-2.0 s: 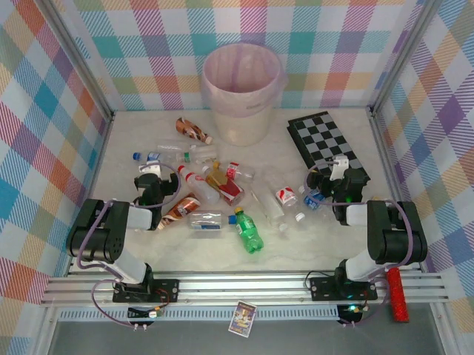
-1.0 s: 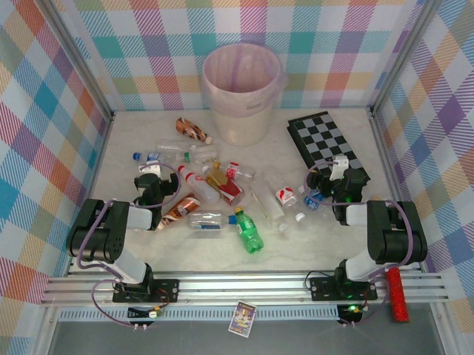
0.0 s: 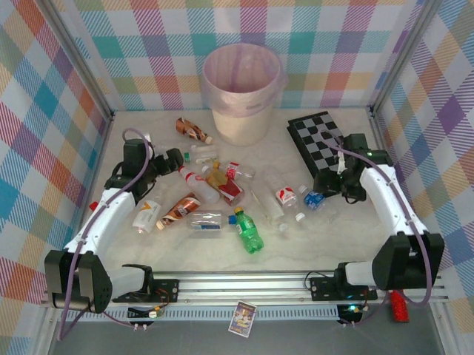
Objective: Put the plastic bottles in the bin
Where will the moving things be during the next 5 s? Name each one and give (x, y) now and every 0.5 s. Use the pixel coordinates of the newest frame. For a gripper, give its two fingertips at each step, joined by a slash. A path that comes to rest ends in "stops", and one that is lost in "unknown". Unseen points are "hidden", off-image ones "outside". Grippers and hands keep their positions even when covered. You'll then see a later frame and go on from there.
clear bottle with blue label and white cap: (318, 203) (319, 203) (320, 203) (319, 187) (308, 129) (287, 111) (262, 94) (243, 81) hidden hidden hidden
robot's left gripper: (153, 164)/(177, 156) (163, 171)/(185, 161) (164, 168)/(185, 157) (165, 167)/(186, 155) (160, 174)/(181, 161) (157, 188)/(177, 177) (154, 195)/(176, 185) (146, 193)/(172, 186) (136, 198)/(164, 195) (141, 200)/(167, 198) (148, 199)/(166, 198)
robot's right gripper: (319, 191)/(347, 196) (310, 203)/(336, 205) (308, 204)/(329, 207) (311, 198)/(326, 200) (300, 135)/(313, 139) (267, 64)/(277, 67) (245, 67)/(255, 68) (237, 71)/(256, 68) (253, 53)/(277, 48) (269, 104)/(292, 102) (289, 134)/(313, 136)

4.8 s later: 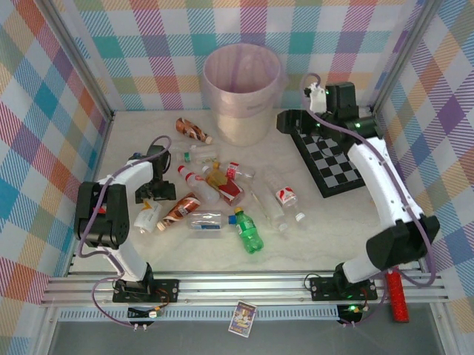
bottle with white and orange label: (149, 213) (152, 212) (151, 186) (162, 140) (180, 89) (217, 60) (225, 69) (230, 75) hidden hidden hidden
robot's left gripper: (145, 201)/(167, 199) (149, 196)/(165, 195) (146, 175)/(162, 172) (153, 125)/(168, 119) (174, 66)/(185, 61) (206, 46)/(218, 43) (222, 43)/(235, 41) (226, 67)/(239, 65) (225, 68)/(242, 66) (224, 65)/(244, 63) (195, 63)/(218, 60)
robot's right gripper: (279, 121)/(303, 121) (290, 158)/(314, 162) (289, 186)/(311, 193) (285, 197)/(307, 204) (280, 197)/(301, 205) (278, 197)/(299, 205) (278, 199)/(299, 206) (279, 197)/(299, 205) (282, 200)/(302, 206) (281, 202)/(299, 206) (282, 198)/(296, 202)

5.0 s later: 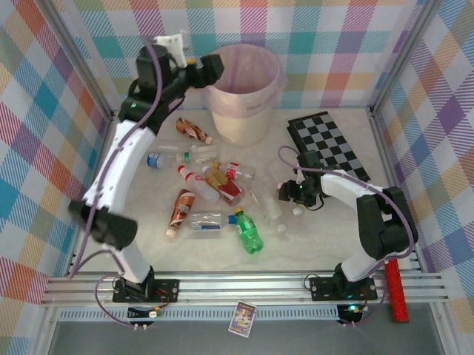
clear bottle with red label and white cap: (284, 186) (289, 149) (290, 109) (275, 67) (264, 47) (257, 47) (250, 47) hidden hidden hidden hidden
robot's left gripper: (195, 62)/(219, 59) (174, 131)/(196, 124) (170, 175)/(194, 168) (164, 202)/(188, 196) (162, 210)/(186, 204) (162, 210)/(186, 203) (161, 211)/(185, 203) (161, 212)/(185, 204) (161, 213)/(185, 206) (164, 216)/(187, 209) (170, 215)/(190, 209)
robot's right gripper: (282, 198)/(296, 202) (286, 177)/(299, 180) (289, 134)/(303, 135) (278, 95)/(292, 94) (267, 74)/(281, 72) (260, 67)/(273, 65) (253, 71)/(265, 69) (250, 72)/(267, 68) (248, 69)/(268, 64) (263, 92)/(288, 87) (278, 164)/(302, 163)

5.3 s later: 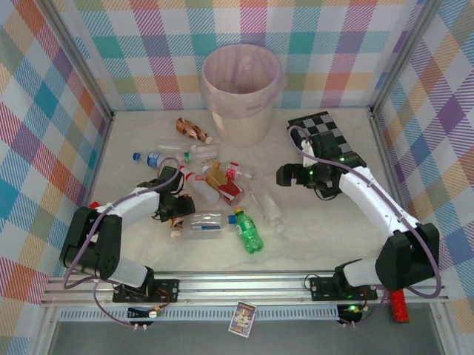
brown coffee bottle: (179, 212) (180, 208) (178, 190) (180, 145) (193, 92) (207, 60) (220, 57) (225, 66) (232, 79) hidden hidden
robot's left gripper: (173, 215)/(189, 210) (174, 211)/(188, 207) (172, 197)/(185, 193) (172, 146)/(186, 142) (183, 83)/(196, 80) (208, 55)/(218, 51) (221, 52)/(231, 48) (226, 67)/(236, 64) (223, 67)/(239, 62) (221, 68)/(240, 63) (201, 63)/(225, 58)
robot's right gripper: (280, 180)/(303, 182) (278, 199)/(300, 206) (276, 202)/(298, 209) (276, 205)/(298, 213) (269, 208)/(291, 214) (267, 206)/(289, 211) (268, 208)/(290, 213) (267, 207)/(289, 213) (267, 207)/(289, 213) (260, 213)/(283, 216) (264, 213)/(282, 215)

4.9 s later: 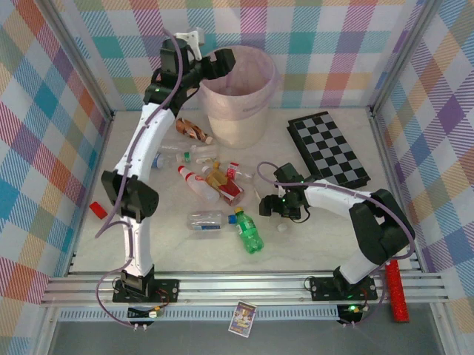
clear square bottle with pale label: (270, 203) (275, 194) (278, 172) (273, 124) (262, 77) (258, 53) (253, 51) (250, 65) (247, 83) (245, 96) (245, 96)
robot's left gripper: (209, 59)/(231, 54) (180, 118)/(204, 114) (175, 169)/(199, 164) (172, 191)/(197, 187) (171, 212)/(196, 207) (172, 218)/(197, 215) (178, 218)/(203, 213) (179, 220)/(204, 214) stops
robot's right gripper: (263, 214)/(282, 216) (268, 210)/(283, 211) (273, 183)/(288, 182) (266, 132)/(281, 130) (257, 93)/(272, 90) (251, 69)/(265, 67) (245, 66)/(259, 64) (243, 68)/(257, 65) (240, 70)/(260, 65) (240, 69)/(261, 63) (255, 92)/(279, 87)

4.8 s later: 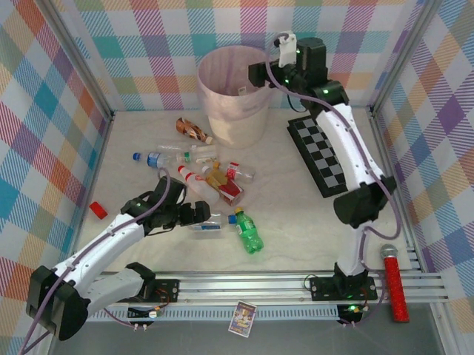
green bottle with yellow cap: (248, 231) (248, 231) (248, 231) (249, 231) (254, 227) (256, 170) (257, 99) (254, 55) (249, 57) (241, 83) (237, 98)
robot's left gripper: (181, 219)/(206, 214) (180, 207)/(206, 207) (186, 201)/(212, 204) (188, 204)/(213, 208) (190, 207)/(215, 211) (191, 208)/(216, 212) (182, 208)/(208, 208) (188, 224)/(210, 211) (196, 230)/(212, 212) (198, 228)/(213, 208) (200, 232)/(211, 209)
robot's right gripper: (251, 69)/(275, 63) (254, 173)/(278, 169) (248, 233)/(272, 231) (242, 239)/(261, 238) (249, 236)/(262, 235) (260, 181)/(273, 180) (256, 103)/(268, 101) (247, 64)/(258, 61) (241, 71)/(251, 69) (236, 73)/(255, 67) (244, 68)/(267, 61)

